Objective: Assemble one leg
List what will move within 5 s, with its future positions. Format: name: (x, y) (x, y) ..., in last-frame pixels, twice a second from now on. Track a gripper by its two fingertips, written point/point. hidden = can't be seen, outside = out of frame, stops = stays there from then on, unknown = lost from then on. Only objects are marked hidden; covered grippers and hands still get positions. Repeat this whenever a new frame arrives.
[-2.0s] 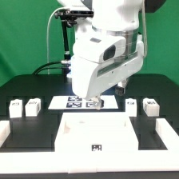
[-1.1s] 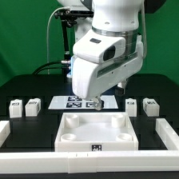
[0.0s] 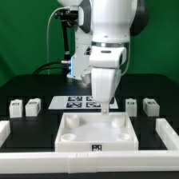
white square tabletop: (96, 133) (96, 133) (96, 133) (95, 133) (96, 133) (113, 134) (129, 135) stops
gripper: (106, 114)/(109, 105) (104, 124)/(103, 113) (98, 125)/(99, 115) (99, 120)/(99, 119) (99, 120)/(99, 119) (115, 122)/(115, 121) (125, 123)/(124, 121) (126, 128)/(122, 118) (126, 128)/(122, 117) (126, 114)/(126, 105) (128, 104)/(130, 97)

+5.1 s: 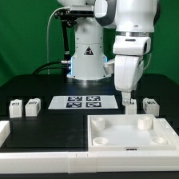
white table leg with tags: (151, 107) (151, 107) (151, 107) (151, 107) (151, 107) (151, 107) (151, 107) (151, 107) (151, 107) (152, 106) (150, 99)
gripper: (127, 104)/(132, 97) (120, 101)/(141, 97) (138, 98)/(161, 96) (137, 97)/(160, 95) (137, 96)/(159, 95) (142, 99)/(165, 98) (142, 103)/(164, 102) (140, 106)/(162, 105) (144, 106)/(156, 106) (145, 106)/(155, 106) (141, 95)/(151, 95)

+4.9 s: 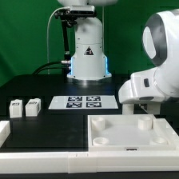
white table leg with tags: (151, 105) (149, 84) (151, 87) (145, 90) (147, 96) (151, 101) (156, 106) (163, 113) (163, 120) (162, 121) (162, 122)
gripper: (143, 102)/(153, 101) (143, 85)/(153, 86) (146, 89)/(157, 89) (131, 91)/(144, 90) (134, 97)/(147, 95) (146, 107)/(160, 105) (147, 109)/(160, 107) (153, 115)/(166, 113) (153, 124)/(166, 122) (152, 125)/(165, 124) (144, 127)/(172, 124)

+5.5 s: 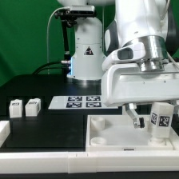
white table leg with tags: (161, 122) (161, 122) (161, 122) (160, 122) (157, 121) (157, 121) (158, 121) (159, 122) stops
gripper: (143, 127)/(173, 124) (136, 118)/(167, 115) (141, 121)/(171, 117) (144, 121)/(175, 115) (148, 120)/(164, 118) (149, 120)/(164, 118) (152, 119)/(167, 121) (158, 117)/(169, 122) (149, 116)/(177, 124) (145, 120)/outside (144, 122)/(176, 118)

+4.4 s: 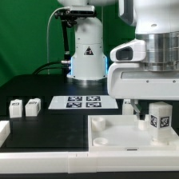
white table leg with tags: (160, 122) (160, 122) (161, 122) (162, 121) (163, 122) (164, 123) (164, 123) (164, 123) (162, 123) (159, 123) (159, 123)
gripper: (145, 119)/outside (144, 122)/(177, 118) (153, 121)/(168, 120) (156, 118)/(171, 120) (157, 119)/(168, 124) (155, 117)/(172, 127) (151, 118)/(177, 126) (146, 122)/outside (142, 125)/(174, 121) (151, 124)/(164, 122) (152, 124)/(166, 124)

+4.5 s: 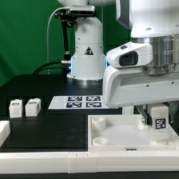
white table leg with tags: (159, 123) (159, 123) (159, 123) (159, 124) (161, 124) (162, 124) (161, 124) (160, 124) (158, 125) (158, 125) (160, 125)
gripper: (151, 124)/(164, 122) (152, 124)/(166, 124) (155, 122)/(165, 126) (156, 122)/(163, 127) (149, 120)/(174, 128) (144, 123)/outside (144, 126)/(174, 123) (152, 125)/(166, 124) (152, 124)/(166, 126) (155, 123)/(164, 127) (157, 122)/(165, 129)

